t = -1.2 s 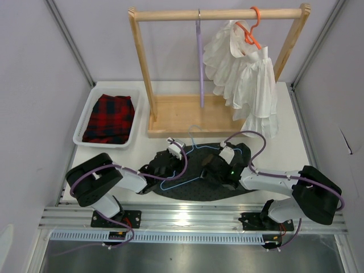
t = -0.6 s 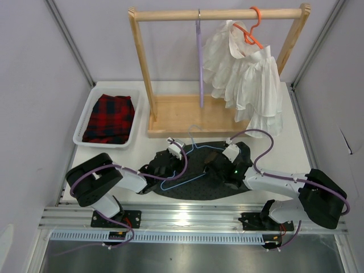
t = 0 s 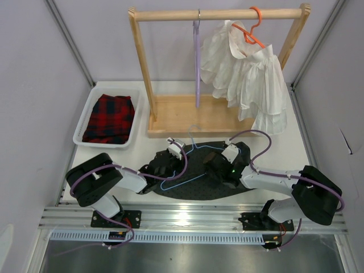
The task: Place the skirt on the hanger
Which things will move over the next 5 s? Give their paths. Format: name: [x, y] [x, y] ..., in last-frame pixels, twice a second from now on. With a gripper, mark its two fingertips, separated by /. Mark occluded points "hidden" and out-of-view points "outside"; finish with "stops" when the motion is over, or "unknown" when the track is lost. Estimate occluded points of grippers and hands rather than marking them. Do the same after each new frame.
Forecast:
dark grey dotted skirt: [204, 172] [204, 171] [204, 172] [204, 173] [204, 172] [200, 165] [193, 161] [186, 155] [185, 152] [177, 147] [170, 142]
light blue wire hanger: [197, 160] [198, 159] [200, 156] [199, 148] [197, 144] [195, 136] [191, 136] [183, 131] [181, 126] [175, 121] [168, 115]
robot's left gripper: [189, 156]/[189, 156] [189, 155]/[189, 155] [192, 150]/[192, 150] [190, 141]/[190, 141] [185, 136]/[185, 136] [181, 127]/[181, 127] [180, 130]/[180, 130] [173, 123]/[173, 123] [167, 119]/[167, 119] [160, 118]/[160, 118] [159, 113]/[159, 113]
robot's right gripper: [207, 168]/[212, 170] [213, 165]/[213, 165] [216, 165]/[216, 165] [219, 168]/[219, 168] [224, 170]/[224, 170] [223, 172]/[223, 172] [216, 171]/[216, 171] [205, 168]/[205, 168] [208, 162]/[208, 162] [199, 166]/[199, 166] [196, 170]/[204, 169]

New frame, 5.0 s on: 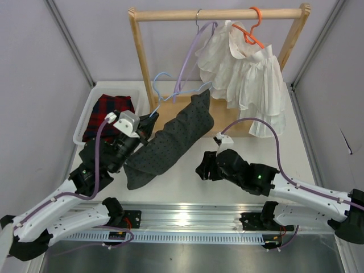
dark grey dotted skirt: [169, 141] [156, 150] [148, 165] [152, 148] [154, 119] [159, 101] [153, 89] [156, 88] [156, 92] [157, 90] [160, 89]
light blue wire hanger: [168, 115] [159, 126] [153, 136] [153, 116] [154, 86] [153, 67] [146, 56] [148, 56] [150, 59] stops
purple plastic hanger: [193, 57] [195, 59] [201, 60] [202, 59] [201, 58] [202, 57] [201, 58] [201, 59] [201, 59] [199, 60] [197, 60]
robot's left gripper: [158, 113]/[158, 113] [152, 124]/[152, 124] [146, 131]/[146, 131] [147, 113]/[147, 113] [151, 79]/[151, 79] [149, 63]/[149, 63] [143, 53]/[143, 53] [145, 52]/[145, 52] [144, 50]/[150, 51] [136, 49]/[147, 50] [115, 69]/[128, 72]
robot's right gripper: [197, 169]/[207, 168] [206, 154]/[218, 153] [215, 132]/[226, 133] [222, 131]/[233, 131] [230, 130]/[241, 130] [234, 129]/[245, 129] [236, 129]/[247, 129] [238, 130]/[249, 130] [237, 132]/[248, 131] [234, 132]/[245, 132] [226, 133]/[237, 133]

